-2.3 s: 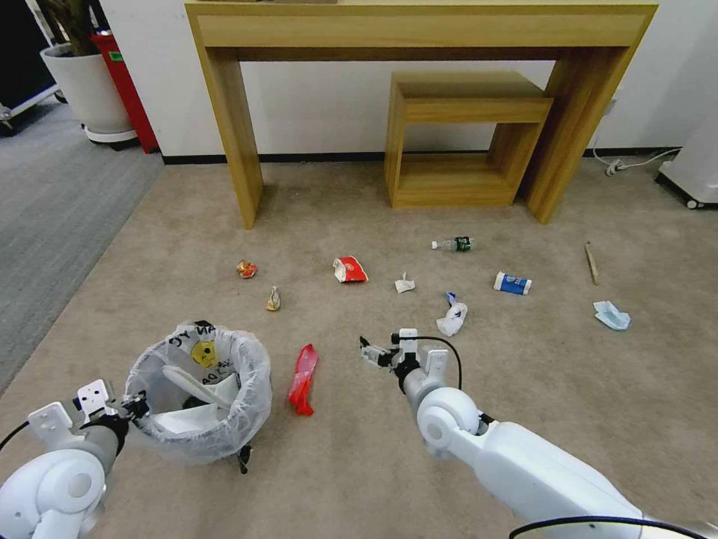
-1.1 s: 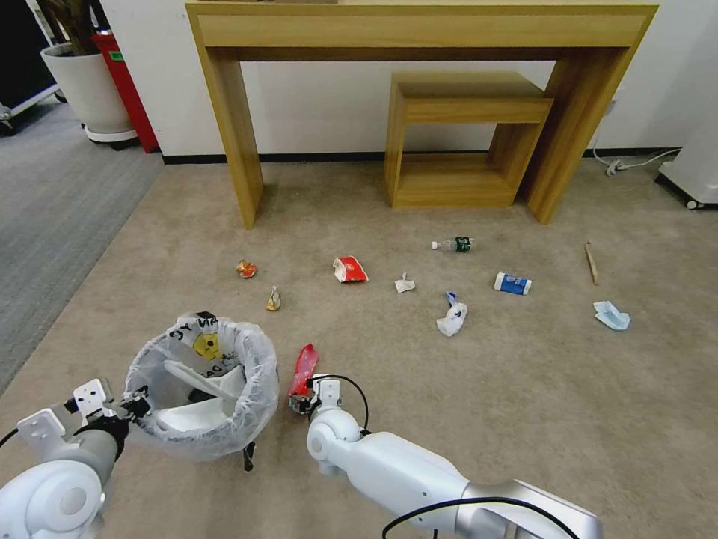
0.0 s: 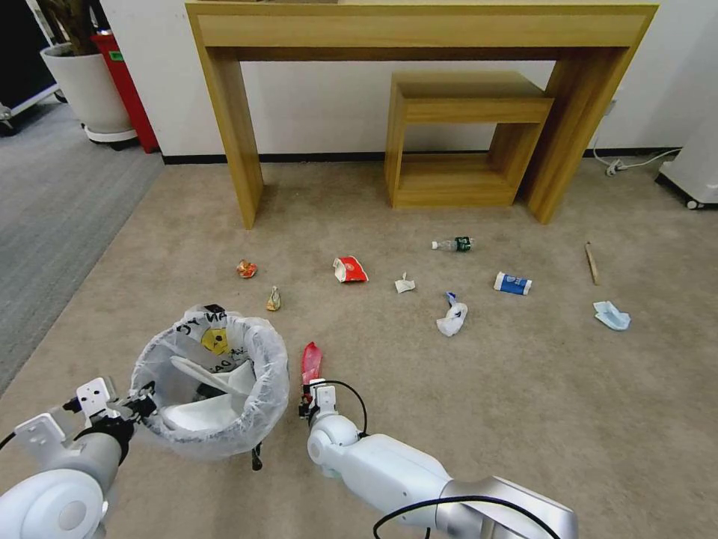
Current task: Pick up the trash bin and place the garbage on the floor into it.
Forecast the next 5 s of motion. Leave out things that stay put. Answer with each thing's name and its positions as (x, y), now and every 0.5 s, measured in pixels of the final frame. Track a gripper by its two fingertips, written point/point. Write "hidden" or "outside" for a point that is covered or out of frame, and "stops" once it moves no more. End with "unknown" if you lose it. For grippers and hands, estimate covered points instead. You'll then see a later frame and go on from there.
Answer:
red plastic bag: (311, 378) (312, 374) (309, 312) (245, 260) (168, 303) (162, 327) (191, 342) (191, 342) (190, 345) (190, 349) (192, 353)
robot's right gripper: (315, 394)/(303, 395) (322, 395)/(322, 395) (320, 322)/(319, 322) (260, 297)/(260, 297) (183, 338)/(183, 338) (201, 359)/(201, 359) (217, 348)/(200, 372) (226, 340)/(199, 376) (237, 336)/(212, 369) (302, 280)/(268, 305) (461, 236)/(424, 241)

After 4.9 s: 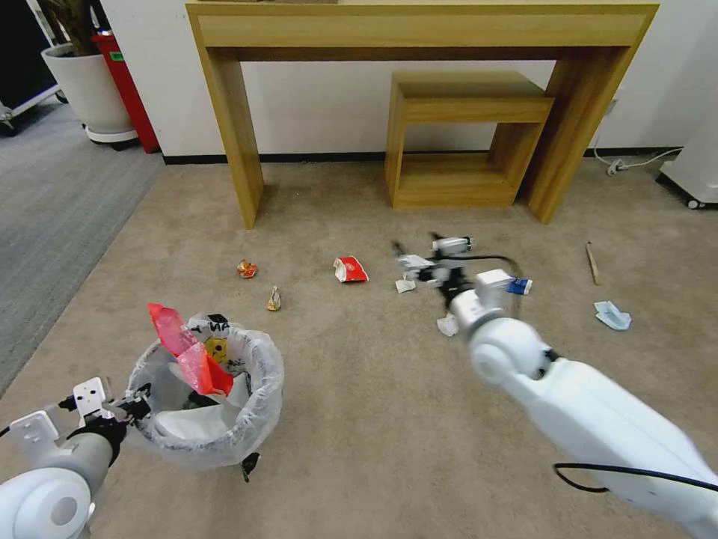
trash bin with white liner: (206, 392) (220, 392) (209, 390) (199, 389) (199, 389) (199, 390) (193, 389) stops
red plastic bag: (190, 353) (206, 353) (193, 348) (184, 348) (183, 349) (182, 350) (176, 349) stops
crumpled yellow wrapper: (274, 300) (274, 300) (274, 300) (285, 300) (313, 300) (341, 300) (342, 305) (343, 311) (343, 326) (343, 356) (347, 354)
crushed orange can: (247, 269) (247, 269) (247, 269) (257, 269) (283, 269) (310, 269) (310, 274) (310, 279) (309, 292) (306, 317) (310, 314)
robot's left gripper: (147, 386)/(148, 386) (163, 381)/(164, 381) (148, 381)/(149, 381) (141, 378)/(141, 378) (141, 380)/(142, 380) (141, 382)/(141, 382) (132, 381)/(132, 381) (125, 382)/(126, 381) (127, 383)/(127, 383) stops
robot's right gripper: (446, 234)/(407, 240) (546, 262)/(496, 263) (553, 274)/(503, 274) (544, 280)/(502, 280) (537, 282)/(496, 283) (536, 283)/(495, 283) (535, 281)/(492, 282) stops

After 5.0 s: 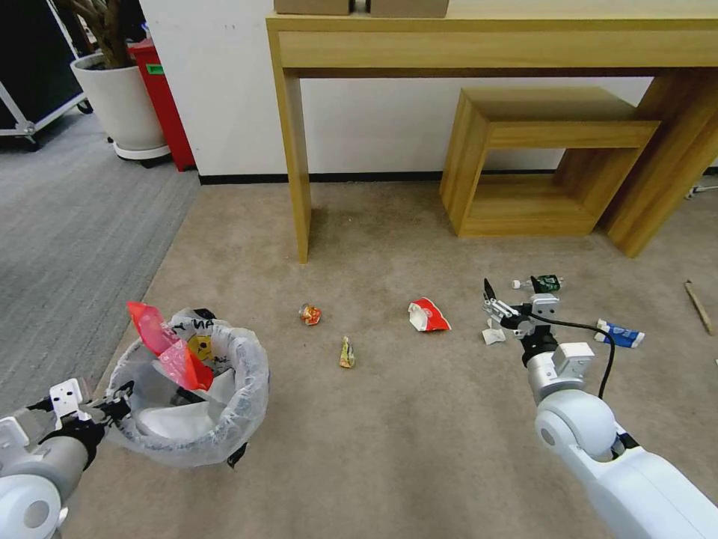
crumpled yellow wrapper: (347, 354) (370, 353) (368, 357) (369, 374) (370, 402) (371, 407) (371, 407) (371, 412) (371, 423) (372, 435) (372, 438)
crushed orange can: (310, 314) (332, 313) (330, 318) (329, 331) (327, 355) (326, 358) (326, 358) (326, 363) (325, 372) (325, 382) (325, 384)
robot's right gripper: (534, 279)/(487, 280) (532, 279)/(484, 281) (531, 280)/(485, 282) (530, 282)/(484, 284) (529, 283)/(481, 285) (533, 283)/(483, 285) (535, 285)/(484, 287) (537, 288)/(487, 290) (534, 287)/(483, 289) (522, 293)/(473, 293) (476, 362)/(433, 357)

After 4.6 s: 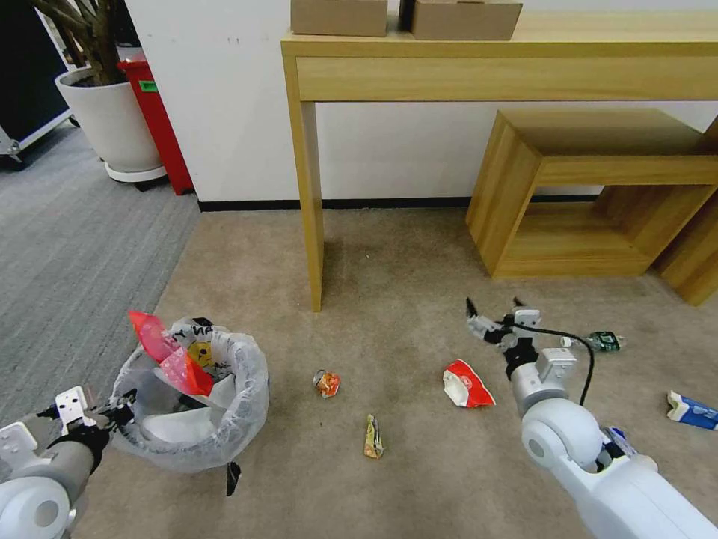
trash bin with white liner: (191, 396) (195, 399) (192, 401) (189, 401) (189, 401) (191, 401) (191, 400) (193, 399) (200, 394) (200, 387) (201, 383)
crumpled yellow wrapper: (372, 438) (372, 438) (372, 438) (372, 438) (372, 438) (375, 425) (380, 394) (366, 358) (272, 307) (219, 346) (199, 373)
robot's left gripper: (134, 392)/(134, 392) (139, 396)/(139, 396) (132, 401)/(132, 401) (133, 401)/(134, 401) (130, 400)/(131, 400) (133, 400)/(134, 399) (136, 399)/(137, 399) (138, 397)/(138, 397) (145, 391)/(145, 391) (144, 385)/(144, 385) (146, 384)/(147, 384)
robot's right gripper: (510, 308)/(464, 306) (459, 383)/(418, 379) (416, 426)/(376, 429) (399, 434)/(360, 439) (382, 434)/(349, 440) (379, 435)/(359, 438) (376, 429)/(376, 429) (365, 329)/(365, 329) (262, 292)/(262, 292) (213, 353)/(213, 353) (192, 378)/(192, 378)

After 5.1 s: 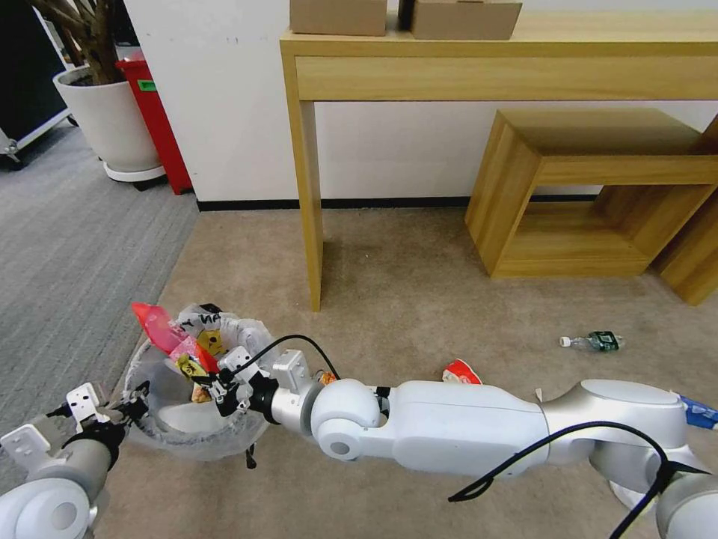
crumpled yellow wrapper: (196, 377) (210, 372) (231, 417) (231, 417) (225, 417) (215, 418) stops
crushed orange can: (325, 384) (325, 384) (325, 384) (325, 384) hidden (325, 384) (325, 384) (325, 388) (324, 398) (324, 404) (324, 410)
robot's left gripper: (147, 384)/(147, 384) (150, 385)/(150, 385) (153, 386)/(153, 386) (152, 388)/(153, 388) (149, 388)/(149, 388) (134, 389)/(134, 388) stops
robot's right gripper: (196, 376)/(195, 377) (214, 366)/(201, 377) (229, 347)/(190, 378) (223, 338)/(177, 376) (273, 265)/(228, 290) (444, 207)/(401, 215) (466, 242)/(423, 249) (458, 247)/(415, 254) (453, 250)/(410, 257) (449, 249)/(407, 257) (416, 296)/(376, 293)

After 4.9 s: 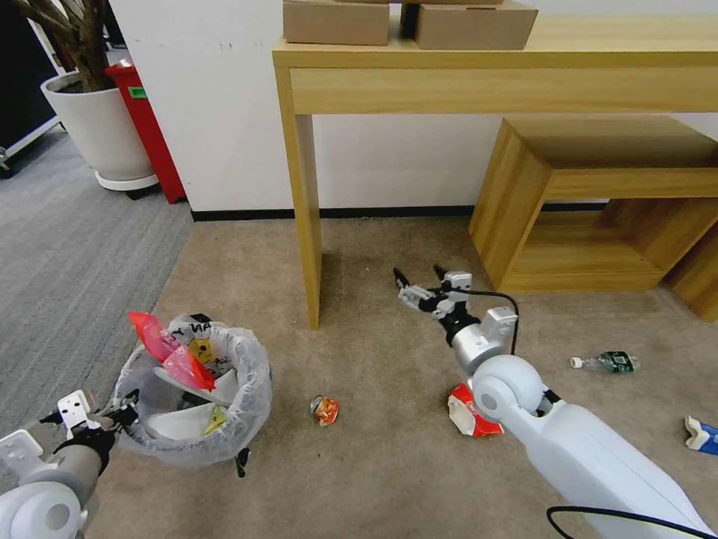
crushed orange can: (324, 410) (324, 410) (324, 410) (324, 410) hidden (319, 408) (328, 403) (332, 364) (330, 257) (236, 291) (200, 353)
robot's right gripper: (431, 277)/(391, 277) (383, 343)/(344, 338) (354, 401)/(315, 397) (338, 410)/(300, 410) (324, 406)/(290, 409) (323, 405)/(304, 407) (331, 406)/(321, 407) (339, 355)/(329, 356) (318, 254)/(308, 259) (232, 309)/(219, 318) (191, 365)/(178, 375)

